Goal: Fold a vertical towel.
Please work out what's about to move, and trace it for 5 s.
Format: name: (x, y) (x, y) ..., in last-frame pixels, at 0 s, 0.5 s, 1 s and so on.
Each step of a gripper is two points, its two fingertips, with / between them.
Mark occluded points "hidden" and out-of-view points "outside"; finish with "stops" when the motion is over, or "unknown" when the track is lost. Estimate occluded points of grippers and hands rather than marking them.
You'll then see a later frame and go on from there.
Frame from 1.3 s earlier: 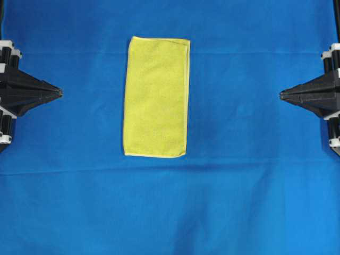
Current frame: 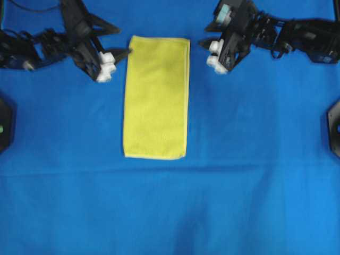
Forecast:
yellow towel: (157, 97) (157, 97) (157, 94) (159, 87) (158, 69) (161, 69) (159, 89) (160, 95) stops
robot's left gripper: (120, 28)/(133, 53) (129, 27)/(144, 49) (140, 34)/(144, 40) (141, 35)/(144, 39) (144, 6)/(147, 10) (142, 13)/(145, 18) (135, 53)/(137, 58) (138, 96)/(139, 101) (140, 100)/(141, 105) (139, 109)/(140, 133) (130, 111)/(129, 138)
robot's right gripper: (195, 48)/(208, 24) (179, 51)/(190, 28) (182, 48)/(187, 37) (183, 44)/(187, 36) (186, 21)/(191, 13) (186, 14)/(191, 5) (184, 60)/(187, 50) (186, 99)/(187, 88) (185, 104)/(186, 94) (183, 132)/(184, 106) (184, 134)/(184, 104)

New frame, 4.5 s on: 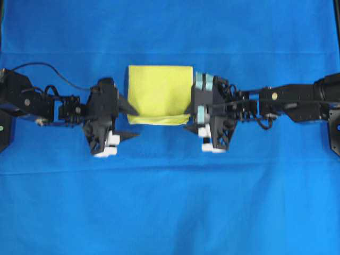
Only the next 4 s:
robot's left gripper: (139, 109)/(140, 133) (130, 111)/(129, 137) (89, 80)/(87, 113) (45, 81)/(42, 113) (43, 88)/(40, 118) stops
robot's right gripper: (183, 133)/(184, 106) (184, 134)/(184, 104) (216, 118)/(215, 80) (285, 110)/(283, 72) (289, 115)/(289, 82) stops

